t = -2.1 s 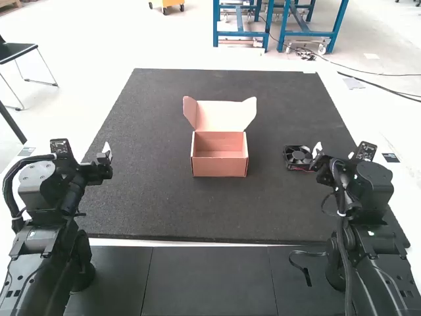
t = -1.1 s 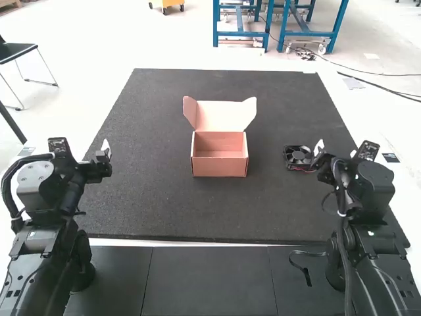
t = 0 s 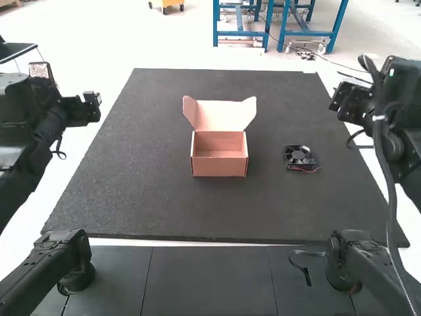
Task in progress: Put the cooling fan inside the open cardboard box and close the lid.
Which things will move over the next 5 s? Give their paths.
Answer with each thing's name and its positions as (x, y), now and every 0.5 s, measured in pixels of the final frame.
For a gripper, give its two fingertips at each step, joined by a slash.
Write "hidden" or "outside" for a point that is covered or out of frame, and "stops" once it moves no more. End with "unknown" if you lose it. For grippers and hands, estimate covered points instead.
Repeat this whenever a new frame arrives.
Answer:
robot's left gripper: (60, 99)/(97, 95) (114, 111)/(143, 113) (141, 118)/(169, 124) (138, 119)/(166, 126) (138, 116)/(166, 125) (138, 114)/(166, 123) (139, 114)/(166, 123) (139, 114)/(167, 123) (139, 113)/(167, 122) (139, 109)/(167, 117) (139, 109)/(167, 117)
robot's right gripper: (336, 94)/(372, 103) (324, 114)/(359, 117) (316, 120)/(347, 121) (317, 139)/(345, 140) (318, 146)/(345, 144) (316, 150)/(342, 149) (313, 150)/(337, 149) (311, 156)/(335, 155) (310, 156)/(334, 156) (312, 159)/(331, 159) (313, 158)/(318, 158)

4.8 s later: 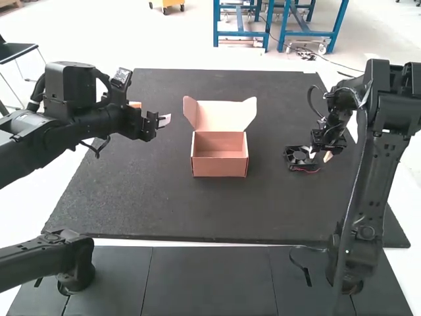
black cooling fan: (301, 157) (302, 155) (301, 146) (301, 120) (291, 112) (261, 124) (230, 131) (224, 141) (217, 139) (213, 136) (221, 134)
robot's left gripper: (139, 109)/(167, 117) (139, 109)/(167, 117) (138, 115)/(166, 124) (137, 125)/(164, 136) (136, 129)/(163, 141) (134, 132)/(162, 144) stops
robot's right gripper: (313, 159)/(324, 159) (314, 158)/(314, 158) (313, 151)/(313, 151) (316, 120)/(316, 120) (309, 116)/(309, 116) (278, 131)/(278, 131) (245, 136)/(245, 136) (239, 145)/(239, 145) (230, 141)/(230, 141) (228, 137)/(228, 137) (238, 135)/(238, 135)

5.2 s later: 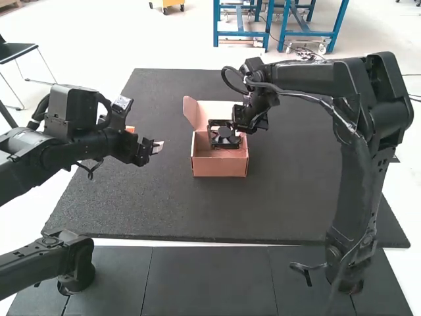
black cooling fan: (224, 134) (216, 136) (216, 140) (217, 145) (216, 151) (215, 156) stops
robot's left gripper: (132, 133)/(160, 144) (132, 132)/(160, 143) (131, 131)/(159, 142) (131, 130)/(159, 142) (130, 130)/(158, 141) (128, 128)/(157, 138) (138, 126)/(166, 135) (137, 115)/(165, 122) (141, 113)/(168, 119) (148, 110)/(174, 115) (140, 108)/(166, 112)
robot's right gripper: (238, 136)/(238, 136) (230, 137)/(230, 137) (230, 142)/(230, 142) (230, 146)/(230, 146) (229, 148)/(233, 148) (222, 136)/(238, 137) (229, 115)/(249, 113) (245, 115)/(265, 110) (252, 113)/(272, 108) (249, 102)/(269, 100) (249, 102)/(269, 101)

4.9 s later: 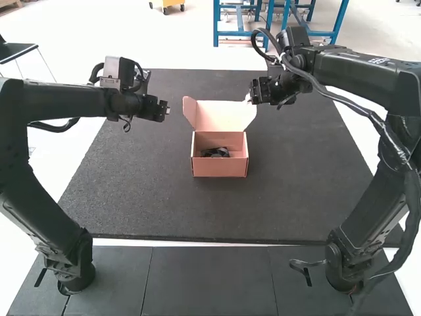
robot's left gripper: (140, 106)/(166, 110) (143, 105)/(169, 109) (146, 103)/(171, 107) (151, 102)/(175, 106) (158, 100)/(183, 104) (161, 102)/(185, 106) (166, 102)/(190, 106) stops
robot's right gripper: (249, 102)/(269, 100) (248, 105)/(269, 104) (246, 109)/(265, 108) (243, 107)/(262, 107) (242, 104)/(261, 104) (242, 100)/(258, 100) (249, 102)/(265, 103) (250, 103)/(262, 103) (254, 100)/(256, 100) (254, 100)/(254, 100) (249, 99)/(249, 99)

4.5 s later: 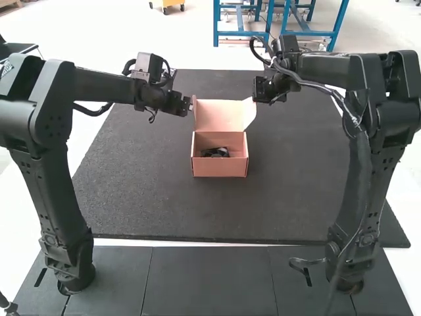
robot's left gripper: (166, 103)/(190, 107) (166, 103)/(190, 107) (165, 105)/(189, 109) (164, 102)/(188, 106) (173, 104)/(197, 110) (172, 102)/(197, 107) (166, 100)/(192, 105) (143, 95)/(171, 98) (157, 99)/(184, 103) (153, 101)/(180, 105) (155, 110)/(182, 114)
robot's right gripper: (254, 100)/(254, 100) (249, 99)/(249, 99) (247, 101)/(247, 101) (243, 104)/(243, 104) (244, 109)/(244, 109) (246, 115)/(246, 115) (248, 126)/(248, 126) stops

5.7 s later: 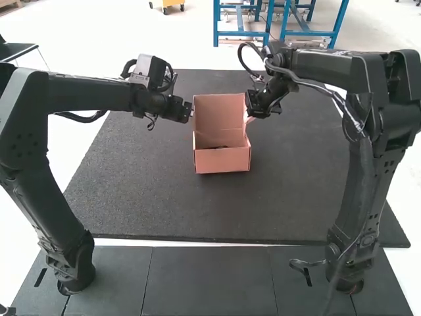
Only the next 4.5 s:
pink cardboard box: (221, 134) (221, 136) (221, 137) (221, 138) (222, 140) (223, 144) (224, 147) stops
robot's left gripper: (164, 108)/(190, 113) (164, 110)/(190, 115) (163, 112)/(189, 117) (161, 116)/(187, 121) (163, 114)/(189, 119) (170, 120)/(196, 125) (165, 128)/(190, 136) (146, 121)/(173, 128) (154, 99)/(181, 105) (164, 101)/(191, 108)
robot's right gripper: (246, 121)/(246, 121) (247, 121)/(247, 121) (248, 124)/(248, 124) (250, 131)/(250, 131) (249, 130)/(249, 130) (250, 133)/(250, 133) (249, 149)/(256, 149) (244, 126)/(264, 126) (250, 108)/(271, 107) (256, 110)/(278, 109)

